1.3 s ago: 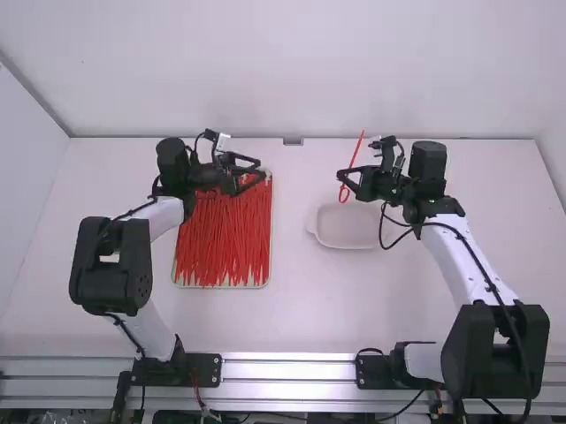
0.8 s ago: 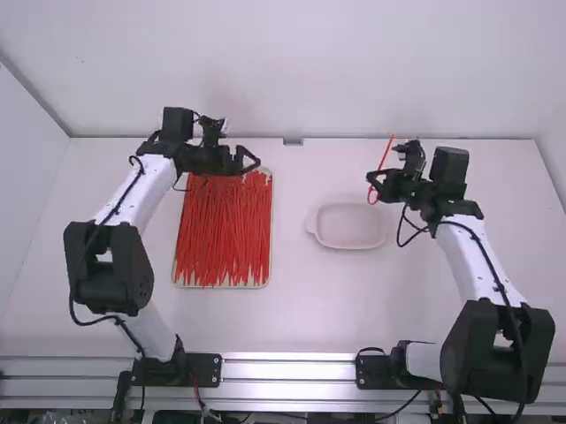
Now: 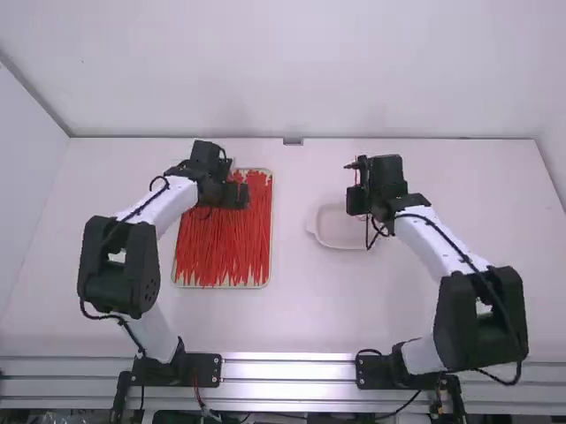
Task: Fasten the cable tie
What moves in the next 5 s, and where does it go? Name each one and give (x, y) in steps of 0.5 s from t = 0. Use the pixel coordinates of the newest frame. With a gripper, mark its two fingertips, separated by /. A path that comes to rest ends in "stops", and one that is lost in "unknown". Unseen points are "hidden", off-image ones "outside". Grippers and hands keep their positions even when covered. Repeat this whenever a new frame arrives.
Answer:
red looped cable tie: (358, 193) (356, 200) (355, 206) (353, 212) (353, 213) (338, 221) stops
robot's left gripper: (216, 198)/(248, 199) (213, 207)/(245, 208) (213, 207)/(245, 208) (213, 208)/(245, 209) (213, 209)/(245, 209) (213, 209)/(245, 209) (213, 207)/(245, 208) (210, 196)/(243, 197) (205, 194)/(240, 195) (202, 197)/(237, 200) (187, 197)/(219, 199)
robot's right gripper: (352, 194)/(352, 194) (348, 205)/(348, 205) (348, 209)/(348, 209) (348, 211)/(348, 211) (348, 212)/(348, 212) (337, 212)/(362, 209) (335, 208)/(367, 205) (341, 195)/(376, 193) (340, 196)/(377, 192) (339, 197)/(376, 193) (354, 195)/(388, 192)

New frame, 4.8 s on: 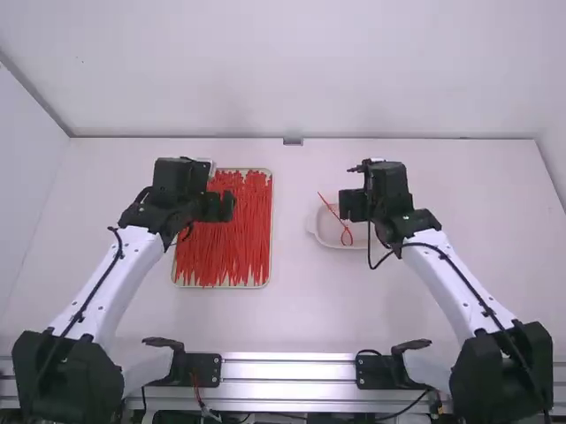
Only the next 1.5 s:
robot's left gripper: (202, 198)/(236, 201) (175, 197)/(203, 198) (178, 217)/(192, 218) (188, 247)/(189, 247)
robot's right gripper: (341, 196)/(377, 192) (384, 193)/(413, 193) (396, 227)/(410, 227) (396, 256)/(397, 256)

